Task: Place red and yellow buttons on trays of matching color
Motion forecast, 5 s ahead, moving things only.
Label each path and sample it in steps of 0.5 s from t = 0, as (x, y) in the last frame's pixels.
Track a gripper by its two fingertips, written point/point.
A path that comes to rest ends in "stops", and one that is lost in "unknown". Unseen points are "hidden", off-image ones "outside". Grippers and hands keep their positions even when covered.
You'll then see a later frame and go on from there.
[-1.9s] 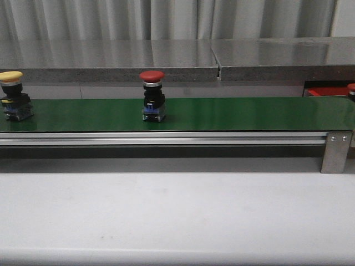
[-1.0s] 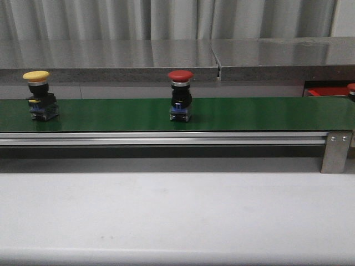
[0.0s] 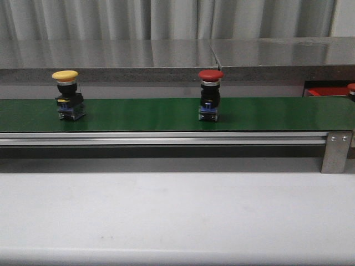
red push button: (210, 96) (226, 95) (241, 95) (256, 95) (273, 86) (298, 53) hidden hidden hidden hidden hidden
yellow push button: (69, 96) (84, 95) (98, 95) (112, 95) (126, 95) (140, 95) (153, 95) (169, 95) (183, 94) (197, 94) (212, 94)
robot's right gripper: outside outside (287, 18)/(325, 18) (240, 62)/(276, 62) (252, 82)/(273, 81) (308, 24)/(332, 24) outside outside outside outside outside

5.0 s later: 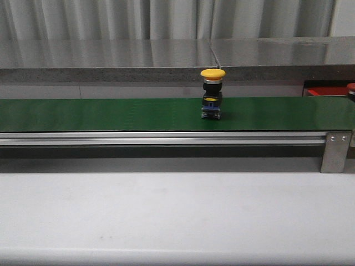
yellow push button: (212, 94) (226, 94) (242, 94) (258, 94) (272, 92) (282, 89) (297, 72) hidden hidden hidden hidden
robot's right gripper: outside outside outside outside (303, 41)/(332, 40) (275, 82)/(299, 80) (278, 65)/(296, 64) (354, 1)/outside outside outside outside

